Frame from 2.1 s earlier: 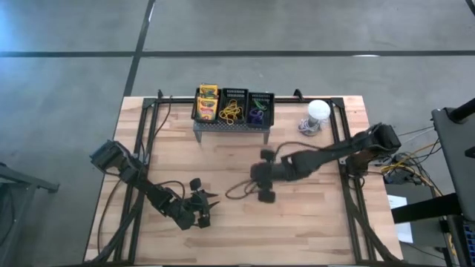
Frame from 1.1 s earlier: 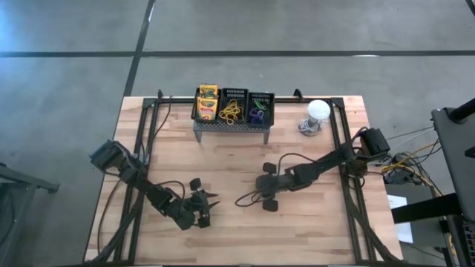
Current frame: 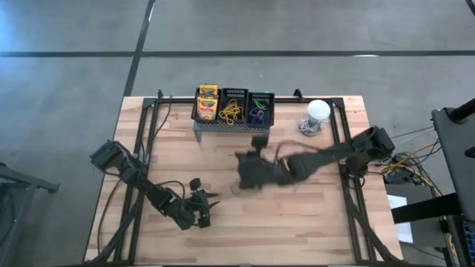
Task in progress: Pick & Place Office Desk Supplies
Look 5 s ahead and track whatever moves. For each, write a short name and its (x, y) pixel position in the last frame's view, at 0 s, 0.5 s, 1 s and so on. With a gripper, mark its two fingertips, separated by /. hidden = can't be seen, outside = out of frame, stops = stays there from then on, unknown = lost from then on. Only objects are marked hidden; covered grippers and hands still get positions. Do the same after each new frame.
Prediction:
yellow rubber band: (258, 192) (258, 192) (258, 192) (258, 192) (258, 192) (250, 177) (240, 158) (231, 139) (228, 119) (226, 105) (224, 108)
robot's right gripper: (236, 154)/(236, 154) (235, 104)/(235, 104) (233, 107)/(235, 102) (246, 173)/(246, 167) (258, 188)/(258, 181) (261, 184)/(260, 181) (253, 179)/(253, 179) (233, 147)/(233, 147) (228, 102)/(228, 101) (229, 99)/(231, 96) (221, 122)/(223, 118)

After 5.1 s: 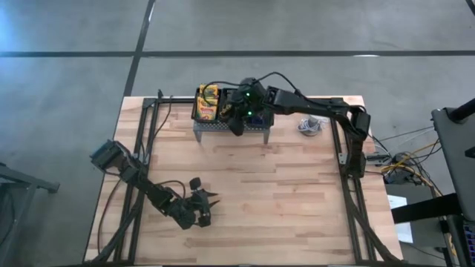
robot's left gripper: (218, 195)/(219, 200) (218, 194)/(219, 200) (218, 194)/(219, 200) (219, 197)/(220, 202) (213, 186)/(213, 192) (198, 161)/(198, 162) (189, 155)/(189, 155) (188, 150)/(188, 151) (188, 150)/(188, 151) stops
robot's right gripper: (221, 120)/(222, 117) (226, 113)/(228, 110) (234, 97)/(236, 95) (250, 154)/(250, 152) (278, 186)/(278, 184) (285, 185)/(285, 183) stops

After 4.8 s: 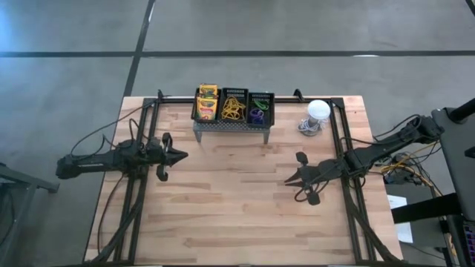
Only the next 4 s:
robot's right gripper: (285, 185)/(285, 184) (285, 185)/(285, 184) (292, 159)/(292, 157) (301, 161)/(301, 160) stops

